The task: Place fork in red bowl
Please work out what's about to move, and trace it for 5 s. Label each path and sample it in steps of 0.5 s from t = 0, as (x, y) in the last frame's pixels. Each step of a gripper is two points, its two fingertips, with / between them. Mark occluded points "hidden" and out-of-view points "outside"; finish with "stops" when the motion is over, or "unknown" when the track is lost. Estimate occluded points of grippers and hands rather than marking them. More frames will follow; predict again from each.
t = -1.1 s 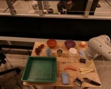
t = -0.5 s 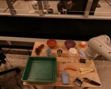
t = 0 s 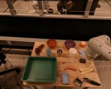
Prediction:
robot's right gripper: (87, 65)/(84, 52) (87, 65)/(84, 52) (87, 65)/(84, 52) (87, 65)/(84, 52) (87, 65)/(84, 52) (86, 66)/(83, 54) (85, 68)/(81, 55) (84, 69)/(80, 56) (82, 71)/(78, 58) (81, 73)/(76, 60) (80, 74)/(76, 61)

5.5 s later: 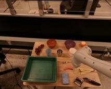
robot's right gripper: (74, 72)/(69, 59) (72, 69)/(67, 58) (70, 68)/(65, 57) (69, 66)/(64, 56) (69, 65)/(65, 55) (68, 65)/(64, 54) (69, 66)/(64, 56) (68, 66)/(64, 56) (68, 65)/(64, 55) (67, 64)/(63, 54) (68, 63)/(65, 53)

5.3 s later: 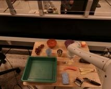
metal fork: (69, 62) (69, 62) (69, 62) (69, 62) (69, 62) (69, 61) (69, 61) (69, 60) (69, 60) (70, 59) (70, 59)
robot's right gripper: (69, 63)/(66, 54) (70, 65)/(67, 55) (69, 65)/(66, 56) (69, 64)/(67, 57) (69, 64)/(66, 56) (68, 63)/(66, 57) (68, 62)/(66, 58) (68, 60)/(68, 60) (69, 60)/(68, 60) (69, 59)/(68, 59) (69, 58)/(69, 57)

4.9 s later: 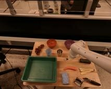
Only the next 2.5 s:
metal fork: (70, 59) (70, 59) (68, 60) (66, 60) (63, 59) (62, 58)
robot's right gripper: (69, 58)/(69, 58) (68, 58)/(68, 57) (67, 59)/(66, 58) (64, 60)/(64, 59) (61, 59)/(61, 58) (60, 57)/(60, 57)

